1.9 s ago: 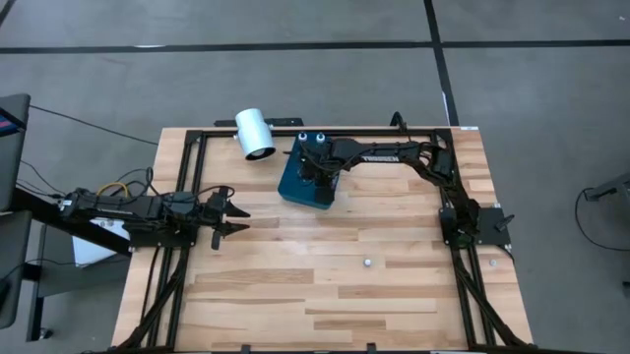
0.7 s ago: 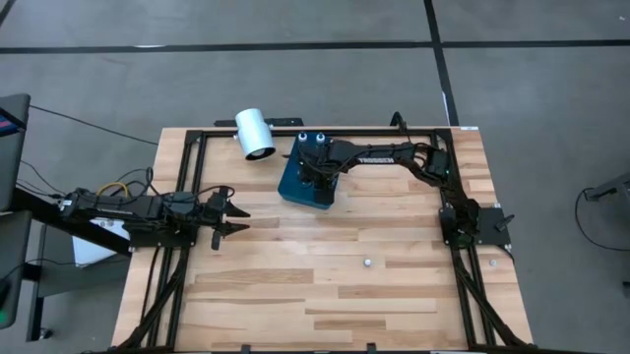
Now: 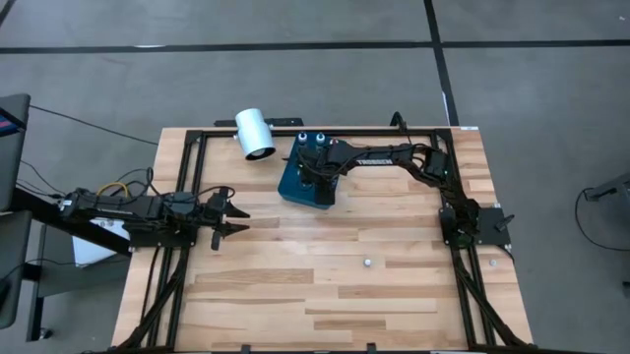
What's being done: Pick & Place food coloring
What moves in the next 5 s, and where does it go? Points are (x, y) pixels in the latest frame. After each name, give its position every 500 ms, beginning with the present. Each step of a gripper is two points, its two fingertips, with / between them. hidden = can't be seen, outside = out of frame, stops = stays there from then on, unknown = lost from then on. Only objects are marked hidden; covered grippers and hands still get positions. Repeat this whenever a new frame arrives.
robot's right gripper: (321, 185)/(320, 178) (325, 181)/(324, 173) (325, 177)/(324, 170) (331, 187)/(330, 179) (331, 192)/(330, 184) (327, 194)/(326, 187) (327, 212)/(326, 205) (336, 227)/(335, 220) (356, 246)/(356, 238) (370, 263)/(370, 255) (370, 265)/(370, 255)

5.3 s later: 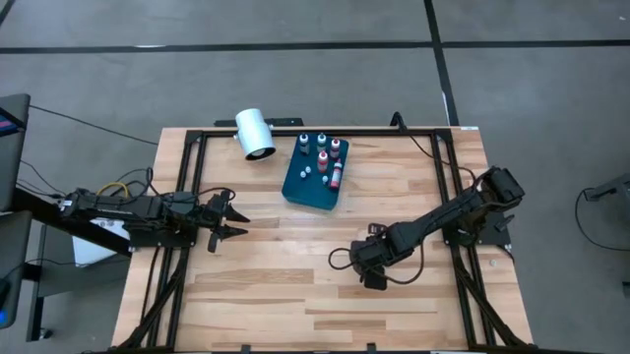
robot's right gripper: (366, 266)/(366, 254) (368, 266)/(368, 255) (369, 265)/(369, 255) (369, 265)/(369, 256) (368, 264)/(369, 257) (368, 263)/(369, 258) (365, 261)/(365, 256) (351, 236)/(350, 232) (339, 209)/(339, 204) (336, 199)/(337, 194) (329, 190)/(330, 185)

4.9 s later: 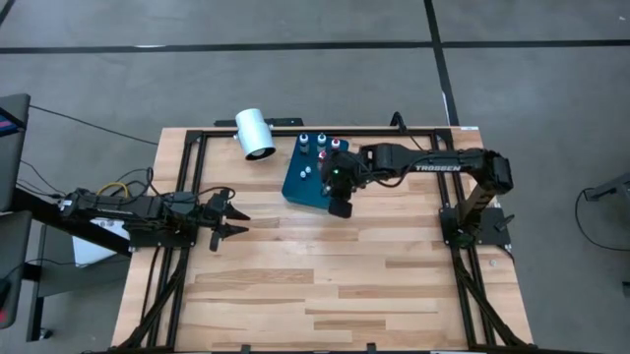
robot's right gripper: (329, 193)/(330, 188) (321, 189)/(322, 185) (320, 193)/(321, 189) (324, 193)/(325, 189) (331, 198)/(331, 193) (330, 200)/(331, 192) (332, 197)/(333, 189) (338, 184)/(340, 176) (343, 182)/(349, 176) (344, 185)/(352, 180) (339, 188)/(348, 184)

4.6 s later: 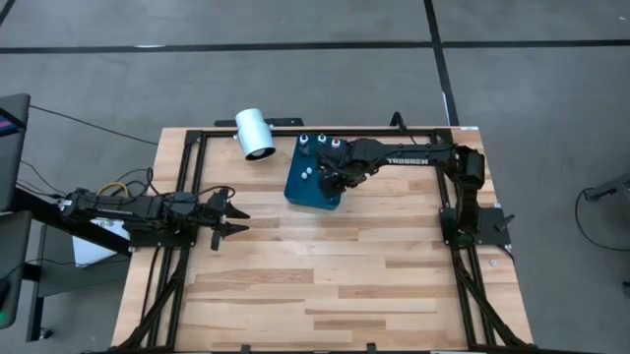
robot's right gripper: (341, 186)/(349, 182) (340, 190)/(348, 186) (339, 187)/(346, 184) (341, 188)/(347, 185) (343, 186)/(349, 182) (348, 183)/(354, 179) (349, 181)/(354, 177) (356, 162)/(362, 158) (383, 145)/(387, 141) (390, 146)/(390, 145) (382, 162)/(382, 162)

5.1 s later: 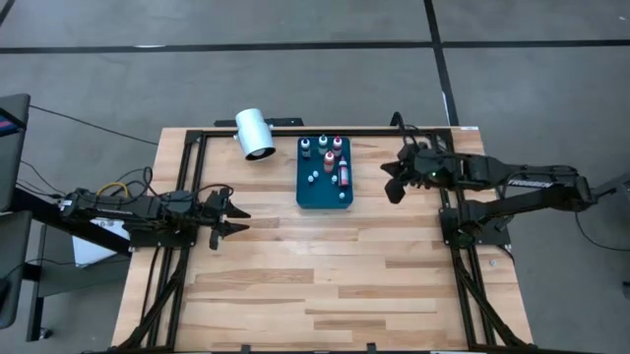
robot's right gripper: (382, 165)/(382, 165) (390, 174)/(390, 174) (409, 172)/(409, 172) (409, 183)/(409, 183) (397, 190)/(397, 190) stops

